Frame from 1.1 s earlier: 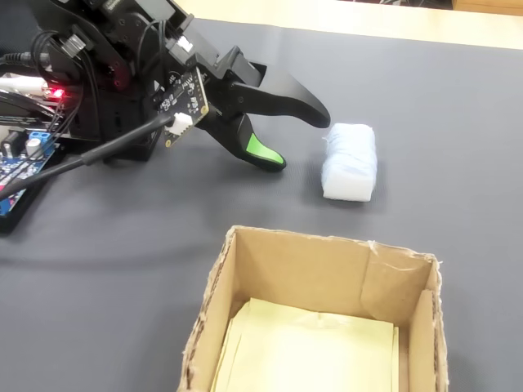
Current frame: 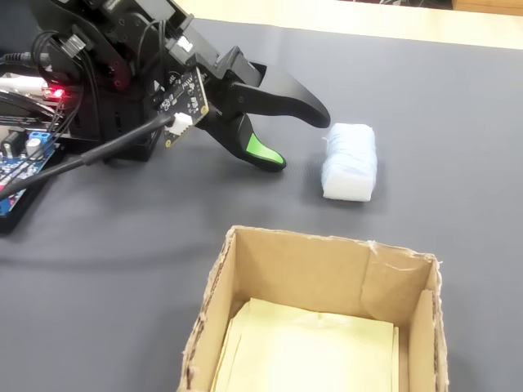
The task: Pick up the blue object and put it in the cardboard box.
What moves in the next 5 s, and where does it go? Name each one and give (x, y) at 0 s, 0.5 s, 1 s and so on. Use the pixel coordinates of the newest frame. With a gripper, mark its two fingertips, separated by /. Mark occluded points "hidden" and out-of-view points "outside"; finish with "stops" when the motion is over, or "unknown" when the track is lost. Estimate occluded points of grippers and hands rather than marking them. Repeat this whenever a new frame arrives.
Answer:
black robot gripper: (283, 166)/(326, 123) (283, 166)/(326, 123) (283, 166)/(326, 123) (283, 166)/(326, 123) (283, 166)/(326, 123) (283, 166)/(326, 123) (283, 166)/(326, 123) (280, 163)/(327, 124) (286, 162)/(337, 131) (307, 165)/(359, 144) (328, 169)/(382, 157)

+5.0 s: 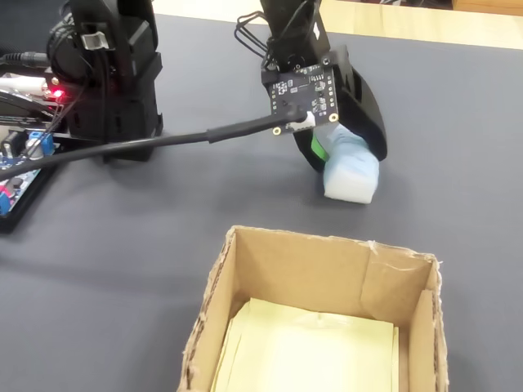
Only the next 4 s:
light blue wrapped foam block: (349, 163) (342, 157) (348, 129) (345, 156) (326, 229) (325, 337) (329, 390) stops
black robot gripper: (328, 169)/(382, 157) (321, 166)/(371, 149) (328, 140)/(376, 112) (330, 165)/(372, 140) (319, 231)/(353, 221) (351, 229)/(381, 201) (388, 147)/(423, 92) (355, 125)/(395, 72) (301, 150)/(342, 109)

